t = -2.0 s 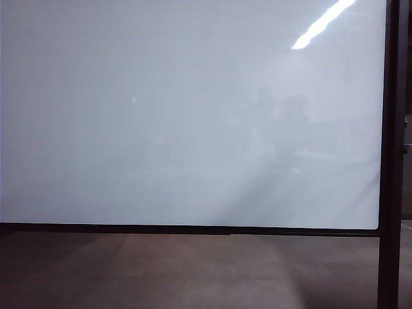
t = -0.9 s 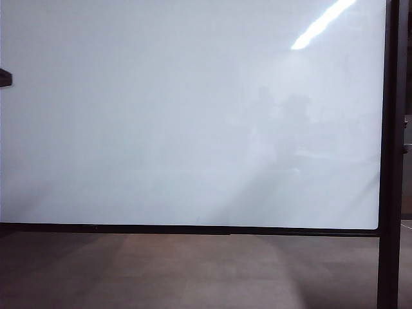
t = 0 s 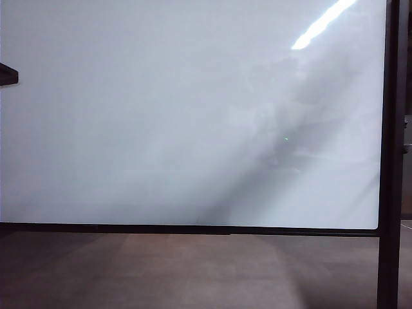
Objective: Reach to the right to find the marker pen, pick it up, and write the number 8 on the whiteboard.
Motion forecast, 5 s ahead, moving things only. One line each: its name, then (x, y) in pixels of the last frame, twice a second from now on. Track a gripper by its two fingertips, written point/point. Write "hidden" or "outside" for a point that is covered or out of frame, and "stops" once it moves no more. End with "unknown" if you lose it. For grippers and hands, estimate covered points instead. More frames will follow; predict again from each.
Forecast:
robot's left gripper: (16, 42)/(16, 42) (16, 44)/(16, 44) (16, 44)/(16, 44) (16, 44)/(16, 44) (16, 44)/(16, 44) (15, 44)/(15, 44) outside outside outside outside outside
robot's right gripper: outside outside (393, 126)/outside (398, 137)/outside (406, 139)/outside outside outside outside outside outside outside

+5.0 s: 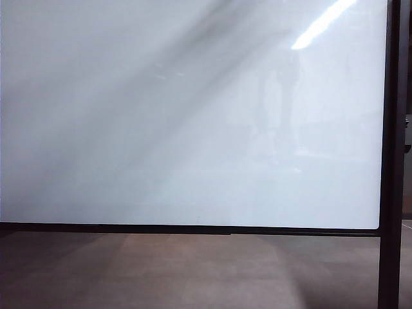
marker pen: hidden hidden hidden hidden (264, 23) (266, 28) (285, 33) (279, 16) hidden hidden hidden
robot's right gripper: outside outside outside outside (265, 11)/(269, 13) (266, 23)/(271, 25) (281, 27)/(286, 28) (309, 17)/(314, 18) outside outside outside

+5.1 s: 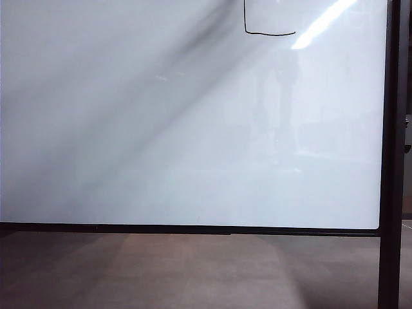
marker pen: hidden hidden hidden hidden hidden (308, 25) (285, 6) hidden hidden (261, 2) (264, 1)
robot's right gripper: outside outside outside outside outside (310, 25)/(315, 27) outside/(301, 1) outside outside outside outside

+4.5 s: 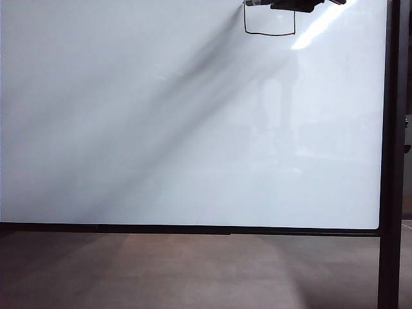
marker pen: (261, 2) (265, 1) (271, 1) (283, 1) hidden (306, 1) hidden hidden hidden hidden hidden

